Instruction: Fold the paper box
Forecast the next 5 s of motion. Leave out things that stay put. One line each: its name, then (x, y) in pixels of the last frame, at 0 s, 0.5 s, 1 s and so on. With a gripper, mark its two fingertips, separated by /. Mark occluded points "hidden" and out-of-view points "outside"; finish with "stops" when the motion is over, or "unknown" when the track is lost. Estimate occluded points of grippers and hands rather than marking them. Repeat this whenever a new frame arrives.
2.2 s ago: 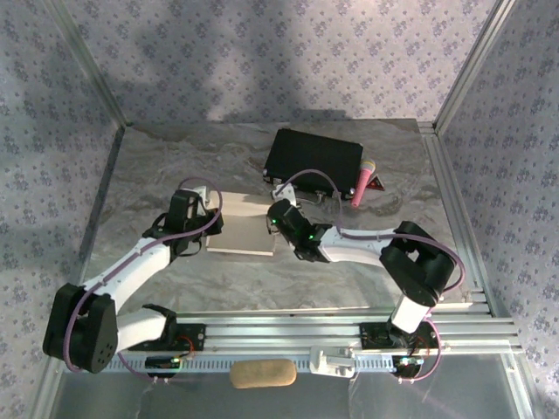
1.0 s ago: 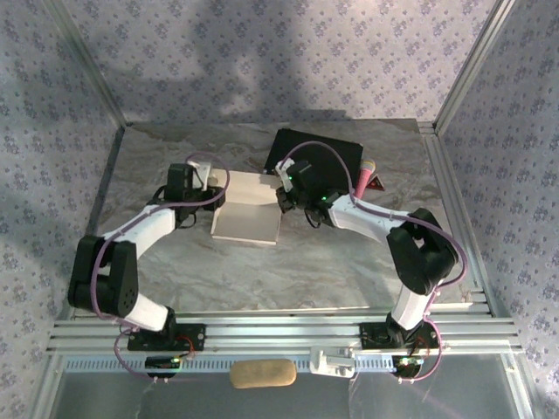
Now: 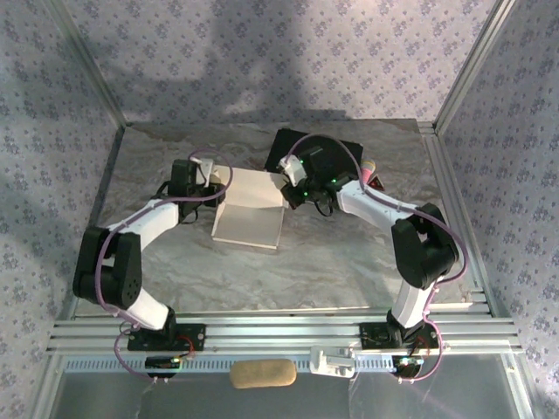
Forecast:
white paper box: (250, 207) (248, 201) (252, 203) (261, 204) (266, 203) (265, 201) (265, 198) (263, 203) (261, 207) (259, 211) (266, 216)
robot's left gripper: (210, 189)/(222, 190) (221, 191)/(223, 191) (208, 191)/(221, 191) (217, 188)/(228, 188) (220, 198)/(230, 199) (229, 185)/(238, 186) (236, 190)/(237, 190) (235, 196)/(235, 196) (229, 197)/(229, 197) (228, 206)/(228, 206) (232, 216)/(232, 216)
robot's right gripper: (284, 192)/(284, 192) (284, 193)/(284, 193) (284, 192)/(284, 192) (296, 187)/(297, 186) (300, 187)/(300, 187) (300, 188)/(300, 188) (299, 189)/(299, 189) (300, 193)/(300, 193) (291, 194)/(291, 194) (290, 203)/(291, 202) (295, 208)/(295, 208)

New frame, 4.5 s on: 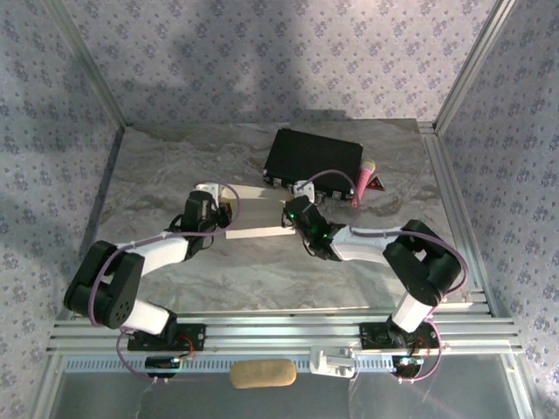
white paper box: (259, 211) (266, 216) (273, 221) (279, 226) (280, 227) (281, 228) (281, 230) stops
robot's left gripper: (228, 206)/(228, 206) (232, 216)/(232, 216) (238, 223)/(238, 223) (245, 224)/(245, 224) (246, 224)/(246, 224) (247, 224)/(247, 224) (247, 225)/(247, 225) (245, 228)/(249, 229) (225, 237)/(241, 237) (208, 234)/(220, 221) (241, 233)/(251, 222)
robot's right gripper: (290, 202)/(291, 202) (295, 208)/(295, 208) (296, 216)/(304, 215) (298, 218)/(314, 217) (312, 206)/(327, 213) (287, 189)/(294, 207) (283, 198)/(285, 208) (285, 210)/(285, 211) (287, 221)/(287, 222) (287, 225)/(287, 226) (288, 228)/(288, 228)

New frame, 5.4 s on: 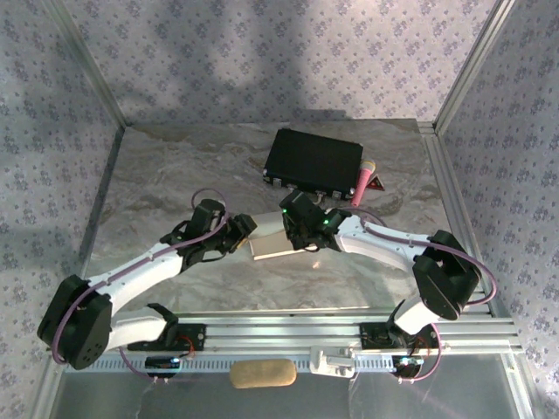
robot's left gripper: (246, 237)/(255, 226) (251, 240)/(257, 233) (252, 242)/(256, 238) (250, 242)/(254, 239) (250, 243)/(254, 239) (250, 243)/(254, 239) (250, 244)/(254, 240) (241, 254)/(251, 248) (233, 253)/(247, 246) (239, 251)/(246, 248) (243, 249)/(245, 248)
robot's right gripper: (288, 228)/(288, 228) (288, 229)/(288, 229) (288, 234)/(288, 234) (293, 231)/(302, 246) (325, 214)/(338, 228) (308, 223)/(320, 231) (306, 226)/(313, 230) (308, 230)/(313, 233) (311, 229)/(317, 233) (316, 235)/(325, 240) (304, 245)/(314, 251)

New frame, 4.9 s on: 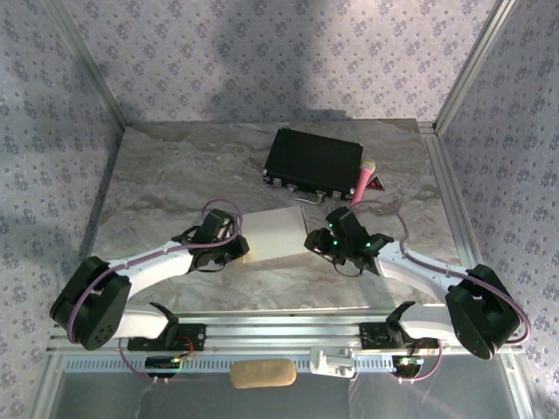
white paper box: (273, 235) (273, 232) (271, 230) (271, 226) (271, 224) (270, 224) (274, 224) (280, 228) (285, 230) (287, 233) (277, 244)
robot's left gripper: (242, 250)/(246, 248) (244, 248)/(244, 248) (240, 247)/(240, 247) (240, 245)/(240, 245) (230, 246)/(237, 242) (214, 243)/(227, 220) (234, 217)/(256, 230) (260, 217)/(265, 242) (270, 230)/(270, 239) (275, 228)/(276, 236) (254, 247)/(254, 254)
robot's right gripper: (307, 244)/(317, 249) (311, 237)/(322, 245) (300, 224)/(313, 229) (294, 229)/(307, 234) (289, 222)/(294, 226) (293, 225)/(296, 232) (304, 224)/(306, 232) (311, 227)/(312, 235) (313, 228)/(315, 236) (322, 209)/(330, 230) (334, 218)/(348, 219)

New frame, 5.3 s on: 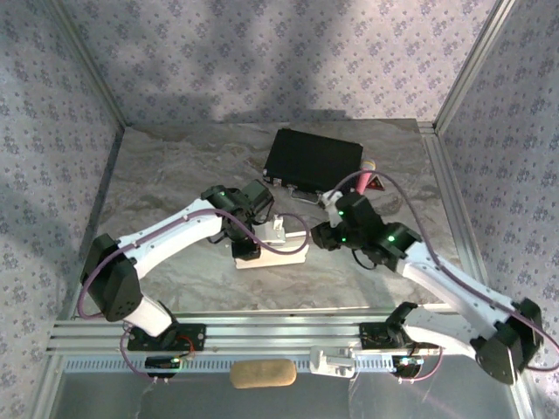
robot's left gripper: (253, 247)/(254, 255) (255, 245)/(256, 252) (255, 244)/(256, 252) (256, 243)/(257, 251) (256, 243)/(258, 250) (257, 242)/(258, 250) (256, 242)/(258, 251) (256, 242)/(259, 252) (257, 239)/(261, 251) (260, 239)/(264, 251) (262, 239)/(266, 252)
robot's right gripper: (314, 231)/(325, 226) (308, 231)/(313, 227) (312, 232)/(314, 230) (311, 230)/(313, 229) (312, 229)/(313, 228) (312, 229)/(312, 228) (310, 230)/(311, 230) (309, 226)/(309, 226) stops

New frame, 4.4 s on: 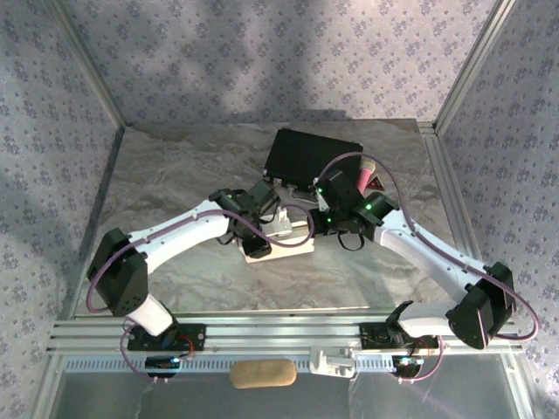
robot's left gripper: (260, 239)/(264, 251) (261, 239)/(266, 252) (264, 242)/(266, 250) (262, 239)/(266, 249) (256, 230)/(266, 248) (232, 221)/(244, 227) (232, 231)/(238, 234) (231, 232)/(240, 236) (228, 237)/(240, 242) (230, 238)/(241, 242) (234, 235)/(242, 238)

